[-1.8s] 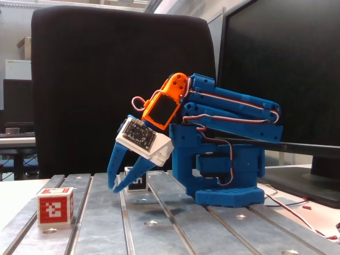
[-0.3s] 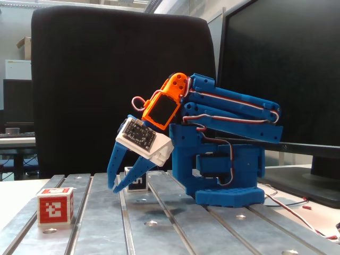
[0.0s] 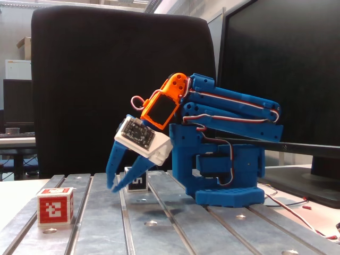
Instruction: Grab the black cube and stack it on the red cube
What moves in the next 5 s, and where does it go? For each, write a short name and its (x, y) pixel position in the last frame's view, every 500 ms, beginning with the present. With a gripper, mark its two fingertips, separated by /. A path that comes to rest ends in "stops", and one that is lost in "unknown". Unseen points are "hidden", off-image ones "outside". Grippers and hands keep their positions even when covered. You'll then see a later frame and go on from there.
gripper: (97, 186)/(97, 186) (94, 184)/(94, 184) (90, 181)/(90, 181) (92, 165)/(92, 165) (89, 153)/(89, 153) (110, 157)/(110, 157) (126, 162)/(127, 162) (119, 163)/(137, 163) (120, 167)/(159, 168) (123, 173)/(162, 173) (125, 186)/(165, 185)

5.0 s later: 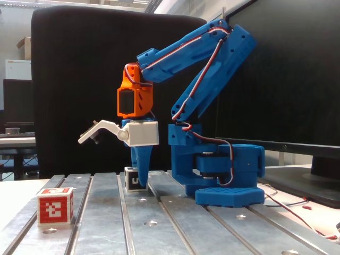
black cube: (136, 179) (136, 179) (136, 179) (136, 179) (136, 179) (136, 179) (136, 179) (134, 172) (127, 156) (115, 141) (71, 139)
gripper: (125, 186)/(165, 185) (123, 188)/(162, 188) (124, 187)/(163, 188) (124, 187)/(163, 188) (122, 189)/(152, 190) (122, 190)/(149, 190) (124, 191)/(144, 191) (124, 191)/(144, 190) (120, 165)/(140, 164) (106, 156)/(129, 155) (67, 156)/(90, 153)

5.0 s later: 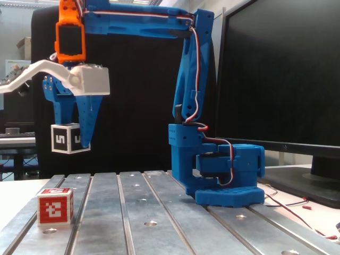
black cube: (71, 139) (55, 149) (53, 155) (56, 161) (59, 168) (58, 173) (57, 175) stops
gripper: (67, 156)/(90, 153) (53, 168)/(70, 164) (49, 175)/(59, 170) (57, 180)/(67, 174) (59, 184)/(69, 178) (55, 190)/(66, 183) (55, 193)/(67, 186) (54, 197)/(66, 190) (55, 199)/(67, 191) (58, 200)/(76, 189) (62, 162)/(79, 155)

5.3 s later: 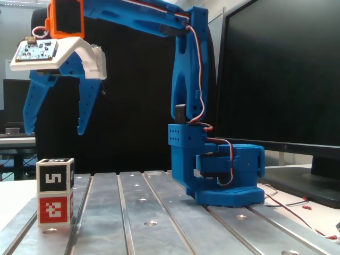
gripper: (63, 143)/(80, 139) (61, 141)/(67, 140) (61, 146)/(65, 144) (72, 157)/(72, 157) (78, 161)/(78, 161) (81, 162)/(81, 162) (86, 171)/(86, 171) (92, 182)/(92, 182) (93, 184)/(93, 184) (103, 190)/(103, 190) unknown

